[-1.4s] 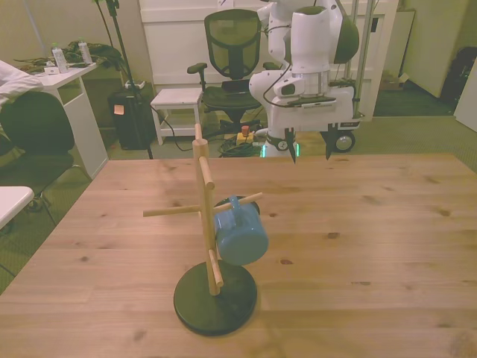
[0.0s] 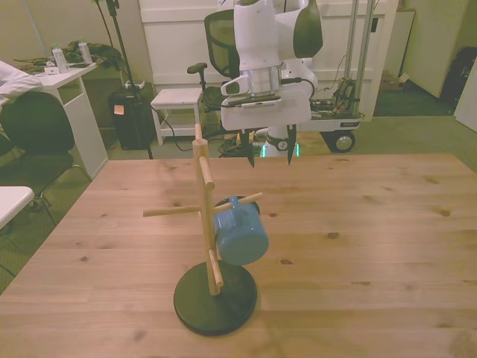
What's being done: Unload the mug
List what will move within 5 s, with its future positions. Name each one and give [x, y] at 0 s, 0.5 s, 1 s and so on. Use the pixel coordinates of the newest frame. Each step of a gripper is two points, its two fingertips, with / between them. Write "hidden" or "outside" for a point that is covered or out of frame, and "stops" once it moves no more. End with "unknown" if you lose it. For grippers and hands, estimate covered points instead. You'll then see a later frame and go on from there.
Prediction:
blue mug: [241, 230] [241, 230] [241, 230] [241, 230] [241, 230] [241, 230] [241, 230] [240, 227] [238, 225] [236, 222] [234, 220]
gripper: [258, 163]/[290, 160] [241, 174]/[275, 171] [233, 184]/[270, 180] [227, 198]/[267, 194] [228, 204]/[271, 201] [243, 212]/[288, 205] [235, 219]/[281, 209] [235, 230]/[283, 220] [238, 230]/[279, 221] [249, 227]/[268, 223] [259, 225]/[260, 225]

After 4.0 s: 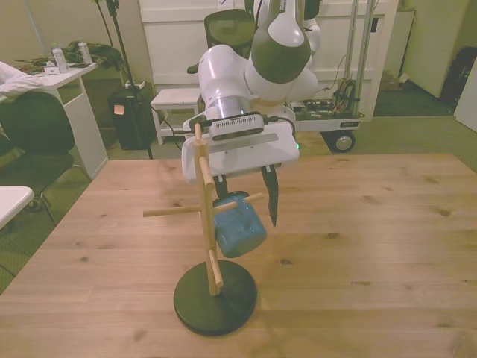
blue mug: [238, 225] [236, 222] [234, 220] [233, 210] [247, 207] [271, 200] [280, 193] [277, 181] [256, 194] [260, 195] [260, 198]
gripper: [238, 230]/[279, 221] [249, 227]/[268, 223] [259, 225]/[260, 225] [261, 217]/[261, 217] [274, 211]/[274, 211] [295, 202]/[295, 202] [302, 192]/[302, 192] [295, 183]/[295, 183] [275, 197]/[275, 197] [277, 198]/[277, 198] [276, 203]/[276, 203]

